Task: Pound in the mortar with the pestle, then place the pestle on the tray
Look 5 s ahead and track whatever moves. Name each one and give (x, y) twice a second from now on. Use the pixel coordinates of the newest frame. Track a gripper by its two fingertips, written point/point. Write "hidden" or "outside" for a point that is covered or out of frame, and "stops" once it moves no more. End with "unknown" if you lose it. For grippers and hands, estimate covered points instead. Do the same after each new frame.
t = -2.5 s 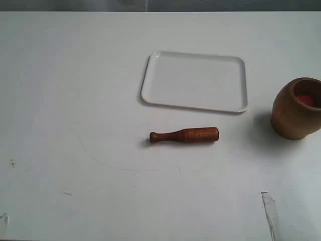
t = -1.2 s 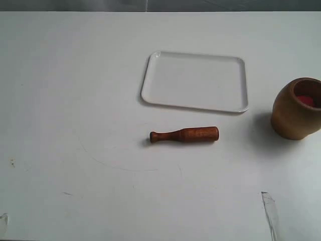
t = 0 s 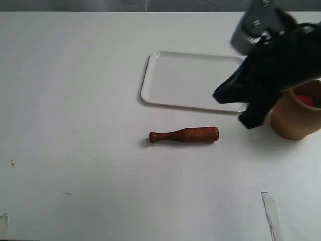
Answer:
brown wooden pestle: (185, 136) (185, 136) (185, 136) (185, 138) (186, 139) (196, 120) (226, 55) hidden hidden (223, 161) hidden
robot's right gripper: (219, 97)/(219, 97) (174, 118)/(174, 117) (166, 145)/(167, 119) (161, 150)/(163, 129) (161, 144)/(162, 133) (163, 130)/(165, 122) (213, 18)/(224, 6) outside (304, 44)/(318, 43) (228, 99)/(238, 95) outside

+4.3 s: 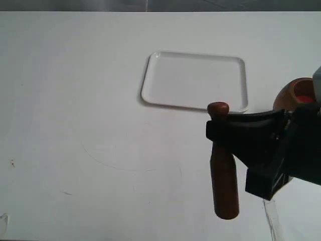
brown wooden pestle: (223, 161) hidden (263, 87) hidden hidden (300, 83) (318, 77) (318, 87) (314, 94) stops
robot's right gripper: (210, 125)/(219, 119) outside (250, 62)/(263, 55) (305, 13)/(319, 13) outside (280, 18)/(294, 12) outside outside outside outside outside

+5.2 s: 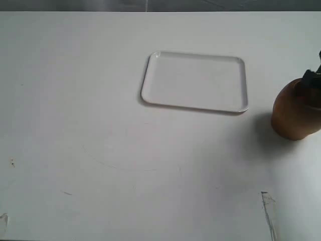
brown wooden pestle: (312, 94) (312, 95) (311, 96) (311, 96) hidden (311, 94) (311, 55) (247, 19) (203, 66) (208, 79) (210, 79)
robot's right gripper: outside outside outside (317, 50)/outside outside outside outside outside (193, 47)/(200, 46) (195, 67)/(202, 66) (204, 26)/(223, 23)

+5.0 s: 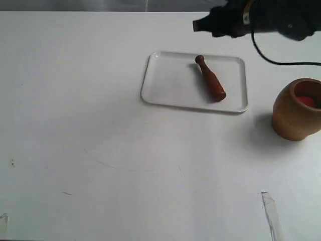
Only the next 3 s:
robot's right gripper: (204, 26)/(223, 23) outside outside (297, 15)/(297, 15) outside outside outside

